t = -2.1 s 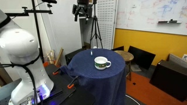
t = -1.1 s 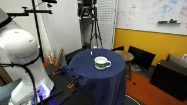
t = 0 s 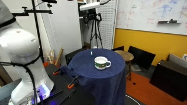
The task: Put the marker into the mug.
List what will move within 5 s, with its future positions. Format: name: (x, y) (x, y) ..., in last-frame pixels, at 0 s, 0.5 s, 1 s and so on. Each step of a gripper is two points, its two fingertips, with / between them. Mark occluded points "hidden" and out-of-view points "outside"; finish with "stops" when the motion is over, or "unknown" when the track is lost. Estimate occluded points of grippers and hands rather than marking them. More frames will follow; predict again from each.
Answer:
gripper: (99, 27)/(89, 28) (98, 31)/(90, 32) (98, 32)/(90, 34) (99, 32)/(91, 34) (98, 34)/(91, 36) (94, 39)/(87, 41) (95, 43)/(88, 44) (96, 46)/(90, 47) (96, 47)/(89, 48) (96, 48)/(89, 49) (95, 51)/(89, 51)

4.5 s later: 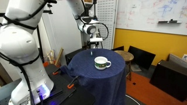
white marker with teal cap: (91, 53) (91, 53) (91, 53) (92, 53) (92, 53) (93, 53) (93, 52) (94, 50) (94, 49) (93, 46) (93, 46)
gripper: (96, 48)/(89, 48) (95, 51)/(89, 51) (95, 52)/(89, 52) (94, 53)/(90, 53) (93, 53)/(92, 53) (93, 53)/(92, 53) (94, 51)/(92, 52) (95, 50)/(94, 50) (95, 49)/(94, 49) (95, 45)/(93, 45) (94, 45)/(93, 45)

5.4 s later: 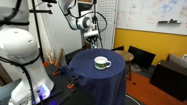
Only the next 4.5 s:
white marker with teal cap: (93, 46) (97, 44) (98, 44) (98, 46) (99, 47) (101, 47) (103, 48) (104, 53) (102, 61) (101, 60)
gripper: (95, 44)/(93, 45) (98, 42)/(96, 42) (99, 42)/(97, 42) (99, 45)/(97, 46) (101, 47)/(98, 48) (102, 49)/(100, 50) (104, 50)/(102, 51) (104, 51)/(102, 51) (106, 49)/(100, 51) (107, 47)/(99, 50)

